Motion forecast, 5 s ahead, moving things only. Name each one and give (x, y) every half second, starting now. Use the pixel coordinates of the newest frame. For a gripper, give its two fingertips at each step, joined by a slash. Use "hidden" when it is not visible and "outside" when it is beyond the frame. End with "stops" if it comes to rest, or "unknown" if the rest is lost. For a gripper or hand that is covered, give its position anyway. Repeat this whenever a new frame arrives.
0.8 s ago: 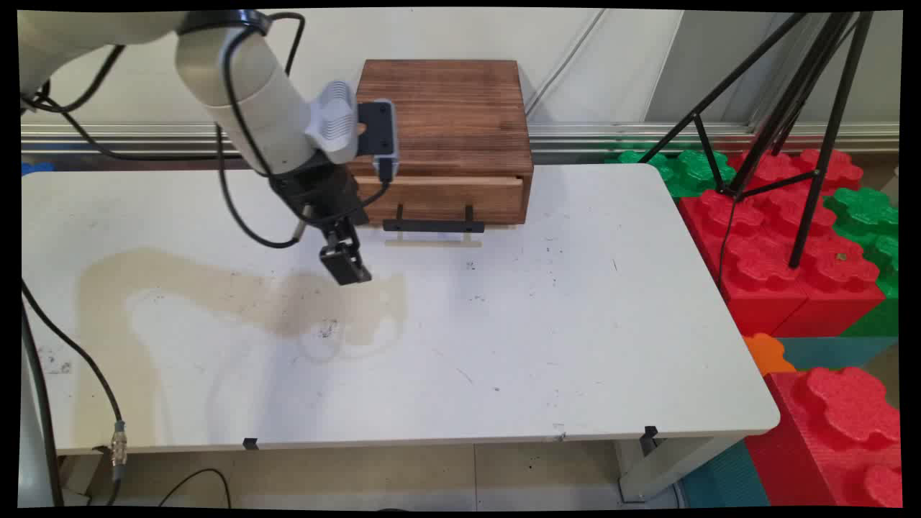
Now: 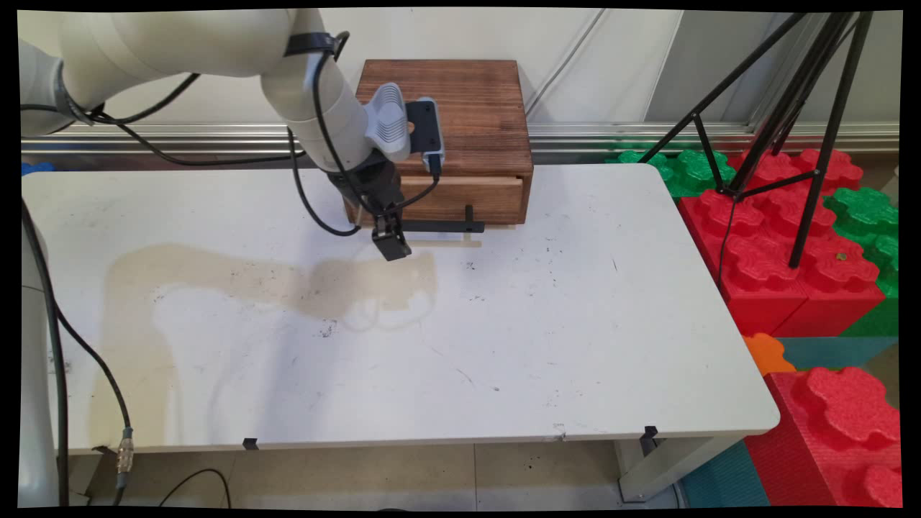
wooden drawer with black handle: (437, 150) (437, 150) (437, 150) (437, 150) (437, 150) (437, 157) (436, 164) (435, 179) (434, 194) (433, 213) (432, 230)
blue packet: hidden hidden hidden hidden hidden hidden hidden hidden (436, 190) (436, 207) (435, 223)
black robot gripper: (397, 258)/(397, 220) (405, 250)/(405, 213) (409, 250)/(407, 213) (414, 258)/(412, 220) (420, 266)/(417, 227) (422, 279)/(419, 236) (424, 292)/(420, 246) (421, 314)/(417, 265) (417, 338)/(414, 286) (413, 368)/(411, 313) (412, 394)/(410, 334)

